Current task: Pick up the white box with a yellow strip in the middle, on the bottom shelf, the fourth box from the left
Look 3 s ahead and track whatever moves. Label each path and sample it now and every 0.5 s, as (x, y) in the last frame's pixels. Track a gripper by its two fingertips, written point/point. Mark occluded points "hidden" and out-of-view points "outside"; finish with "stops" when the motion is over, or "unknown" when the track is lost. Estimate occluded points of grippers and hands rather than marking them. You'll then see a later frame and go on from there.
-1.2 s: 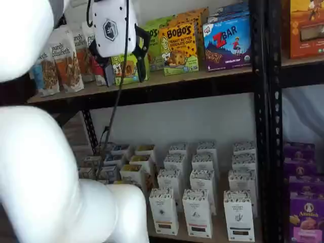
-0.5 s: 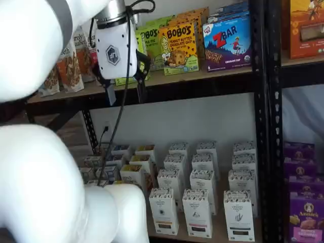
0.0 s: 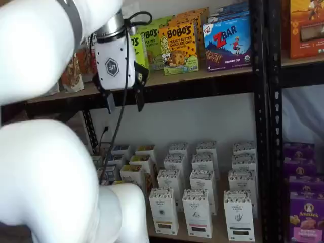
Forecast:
gripper: (113, 106)/(140, 104) (119, 119)/(144, 116) (124, 134)/(147, 130) (124, 146)/(146, 144) (127, 160)/(148, 158) (130, 171)/(150, 170) (132, 180)/(151, 180)

